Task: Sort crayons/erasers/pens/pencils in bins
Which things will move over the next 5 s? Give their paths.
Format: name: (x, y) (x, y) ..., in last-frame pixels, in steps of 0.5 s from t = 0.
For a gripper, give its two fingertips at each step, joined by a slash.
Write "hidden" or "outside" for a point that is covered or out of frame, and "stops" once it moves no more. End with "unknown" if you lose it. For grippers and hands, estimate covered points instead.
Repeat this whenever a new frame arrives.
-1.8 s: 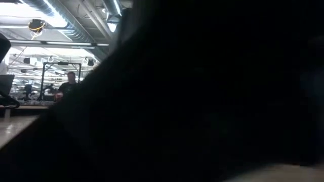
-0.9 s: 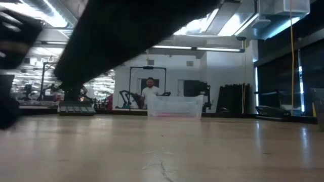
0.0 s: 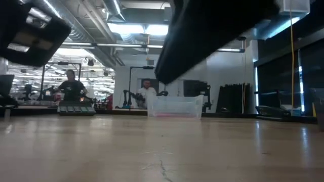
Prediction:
blue crayon: hidden hidden hidden (114, 140) (162, 81) (171, 56) (179, 32) (184, 13) (171, 16) (160, 14) (155, 2)
robot's left gripper: outside outside outside (56, 147)/(53, 149) (133, 80)/(134, 80) (153, 35)/(154, 34) (167, 51)/(168, 51) (171, 18)/(171, 18) (158, 30)/(158, 30) (152, 19)/(152, 19) (151, 5)/(151, 4)
robot's right gripper: (161, 74)/(159, 69) (165, 41)/(161, 42) (159, 40)/(155, 39) outside (212, 19)/(213, 24) (250, 14)/(245, 25) (230, 11)/(227, 25) (204, 8)/(204, 23) (188, 14)/(187, 27) (172, 5)/(172, 19) outside/(157, 8)

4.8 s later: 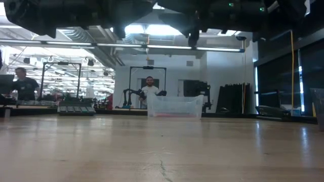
blue crayon: (155, 2) hidden (158, 4) hidden hidden (162, 10) (166, 25) (163, 39) (161, 43) hidden hidden
robot's left gripper: (152, 7)/(152, 6) (151, 2)/(150, 1) (154, 12)/(154, 12) (153, 5)/(153, 4) (153, 6)/(153, 6) (156, 21)/(155, 21) (158, 36)/(158, 35) (157, 48)/(157, 47) (154, 54)/(154, 54) (153, 55)/(154, 53) (148, 63)/(151, 63)
robot's right gripper: outside/(159, 13) outside/(157, 6) outside/(157, 6) (157, 0)/(157, 8) (157, 1)/(157, 9) (155, 16)/(157, 26) (155, 29)/(158, 37) (158, 36)/(160, 42) (160, 36)/(160, 39) (158, 48)/(158, 49) (211, 50)/(211, 51)

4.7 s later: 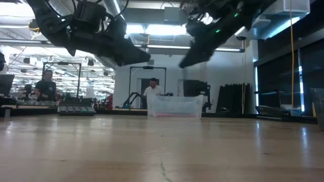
robot's left gripper: (150, 59)/(151, 56) (151, 58)/(154, 57) (154, 47)/(157, 44) (120, 21)/(121, 16) (105, 21)/(104, 16) (100, 24)/(99, 19) (96, 27)/(95, 23) (91, 30)/(91, 26) (90, 34)/(90, 31) (90, 37)/(90, 33) (90, 34)/(89, 30)
robot's right gripper: (176, 63)/(176, 64) (257, 52)/(257, 54) outside (282, 55)/(276, 61) (218, 25)/(213, 32) (225, 25)/(221, 29) (244, 24)/(239, 29) (252, 31)/(247, 36) (251, 36)/(247, 40) (257, 26)/(250, 33) (270, 14)/(261, 21)

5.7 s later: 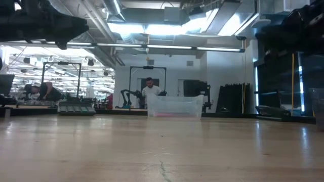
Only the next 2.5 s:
robot's left gripper: (89, 27)/(87, 22) (87, 24)/(87, 24) (83, 20)/(83, 20) stops
robot's right gripper: (263, 29)/(257, 35) (266, 31)/(262, 34) (267, 25)/(266, 26) stops

